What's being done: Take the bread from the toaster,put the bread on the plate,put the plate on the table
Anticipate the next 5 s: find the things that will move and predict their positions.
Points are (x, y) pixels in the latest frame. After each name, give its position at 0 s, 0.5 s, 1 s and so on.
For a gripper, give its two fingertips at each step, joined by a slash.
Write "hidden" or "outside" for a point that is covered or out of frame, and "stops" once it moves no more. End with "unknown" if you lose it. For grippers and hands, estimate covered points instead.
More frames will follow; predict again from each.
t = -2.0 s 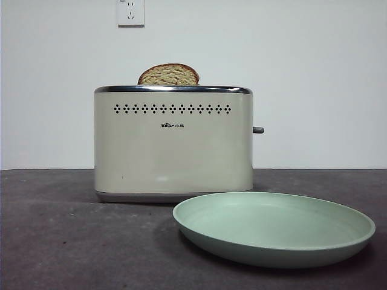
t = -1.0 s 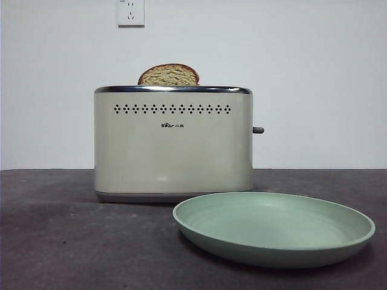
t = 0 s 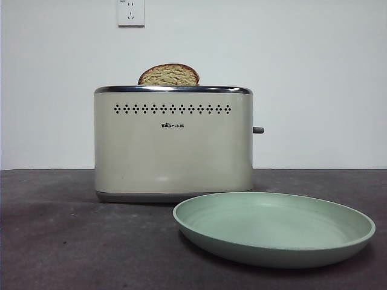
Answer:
slice of bread: (170, 98) (170, 98) (170, 98) (170, 98) (170, 98) (171, 98) (172, 69) (159, 2) (119, 0) (83, 4) (54, 22)
left gripper: outside (37, 3)/(55, 0) (102, 15)/(122, 1) (144, 46)/(165, 31) (158, 79)/(177, 76) (169, 78)/(174, 78) (169, 50)/(173, 50) outside outside outside outside
right gripper: outside outside outside outside outside outside outside outside (361, 68)/(383, 86) (335, 112)/(371, 129) (321, 173)/(352, 184)

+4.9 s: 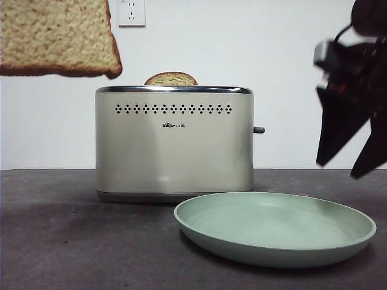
slice of bread: (54, 23) (53, 19) (58, 12) (63, 7) hidden (192, 41) (199, 76) (202, 90) (207, 144) (190, 214) (184, 233)
light green plate: (274, 228) (274, 228) (274, 228) (269, 218) (246, 170) (217, 122) (205, 112) (206, 116) (209, 154) (189, 219) (182, 237)
left gripper: outside outside outside outside outside (158, 0)/(166, 0) (164, 51)/(188, 30) (170, 55)/(197, 20) outside outside outside
right gripper: (320, 164)/(354, 177) (324, 206)/(343, 210) (326, 210)/(332, 214) (323, 199)/(328, 203) (304, 149)/(309, 153) (284, 107)/(289, 112) (275, 93)/(280, 97) (275, 93)/(280, 98) (275, 121)/(280, 126) (257, 184)/(262, 188) (247, 197)/(263, 207)

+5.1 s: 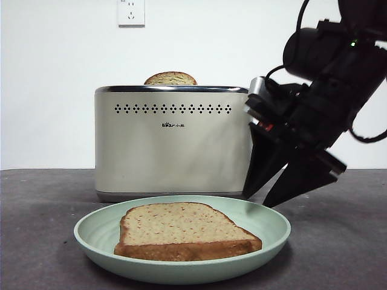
right gripper: (246, 196)/(265, 208) (278, 11)/(298, 30) outside outside outside outside outside outside outside outside outside

